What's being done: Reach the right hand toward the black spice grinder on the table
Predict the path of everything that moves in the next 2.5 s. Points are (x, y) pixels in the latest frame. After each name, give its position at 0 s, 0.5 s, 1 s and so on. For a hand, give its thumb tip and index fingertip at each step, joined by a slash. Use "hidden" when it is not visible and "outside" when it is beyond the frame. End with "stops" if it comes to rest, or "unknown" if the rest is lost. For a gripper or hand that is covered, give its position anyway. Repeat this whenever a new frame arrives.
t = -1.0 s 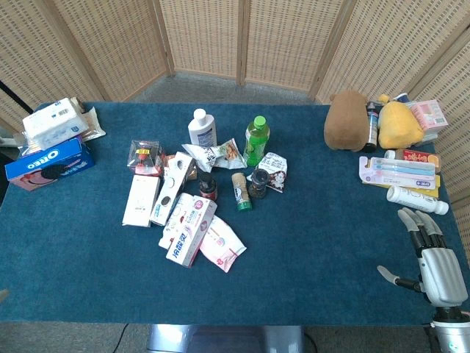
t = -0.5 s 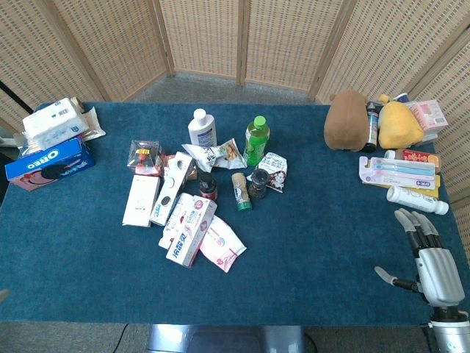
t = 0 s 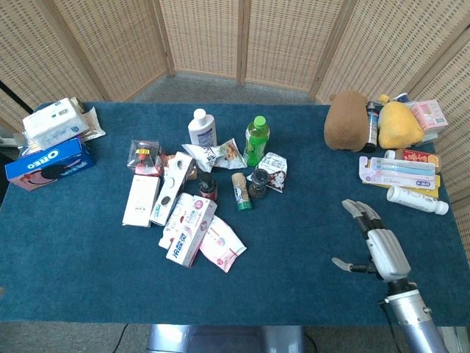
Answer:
right robot hand: (332, 259)/(343, 201) (300, 236)/(307, 185) (285, 209)/(295, 162) (260, 200)/(270, 154) (242, 200)/(252, 154) (249, 193)/(258, 157)

